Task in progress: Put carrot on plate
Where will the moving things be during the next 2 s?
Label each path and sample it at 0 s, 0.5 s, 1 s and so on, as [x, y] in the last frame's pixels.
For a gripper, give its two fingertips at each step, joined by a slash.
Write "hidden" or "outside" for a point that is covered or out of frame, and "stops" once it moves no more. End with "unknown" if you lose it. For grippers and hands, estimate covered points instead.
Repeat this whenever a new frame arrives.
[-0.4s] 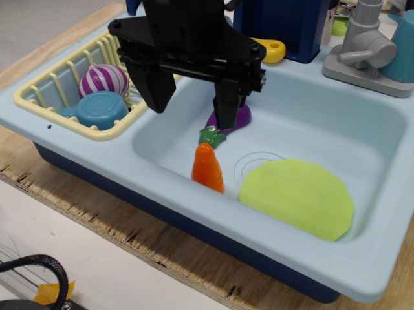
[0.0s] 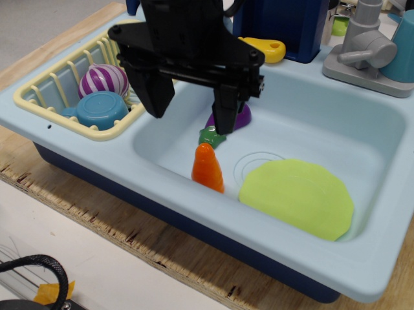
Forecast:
black robot gripper: [158, 116]/[224, 133] [168, 146]/[230, 161] [172, 154]/[228, 167] [181, 163]/[222, 172] [188, 169]/[217, 174]

